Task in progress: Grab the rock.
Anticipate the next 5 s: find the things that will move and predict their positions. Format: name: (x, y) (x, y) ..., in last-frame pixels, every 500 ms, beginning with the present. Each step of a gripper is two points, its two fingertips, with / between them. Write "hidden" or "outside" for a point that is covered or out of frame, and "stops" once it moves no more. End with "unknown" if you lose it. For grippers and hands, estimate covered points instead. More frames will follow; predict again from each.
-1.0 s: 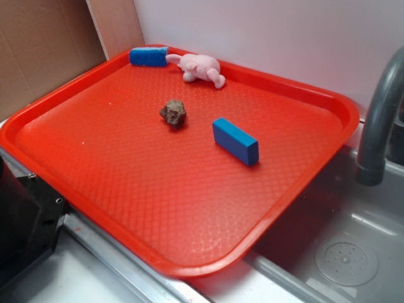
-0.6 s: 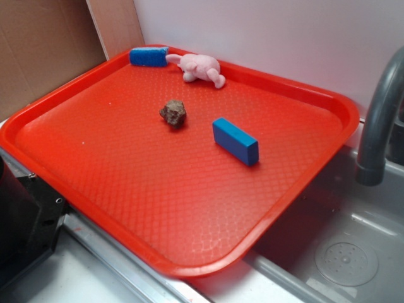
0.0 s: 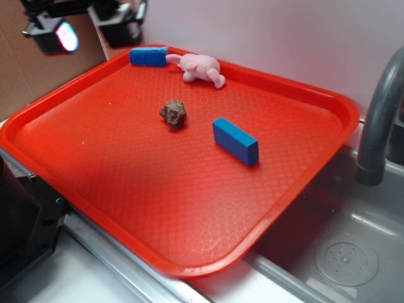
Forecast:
brown rock: (174, 114) (174, 114) (174, 114) (174, 114) (172, 115) (172, 115) (172, 115) (167, 110) (158, 103) (113, 51) (98, 21)
robot's right gripper: (78, 50)/(128, 44) (124, 77)/(175, 69) (146, 105)/(193, 101) (150, 113)/(196, 108) (141, 119)/(187, 118) (142, 118)/(188, 116) (161, 105)/(206, 101) (164, 122)/(205, 120) (155, 99)/(184, 100) (89, 33)/(110, 34) (113, 25)/(137, 29)

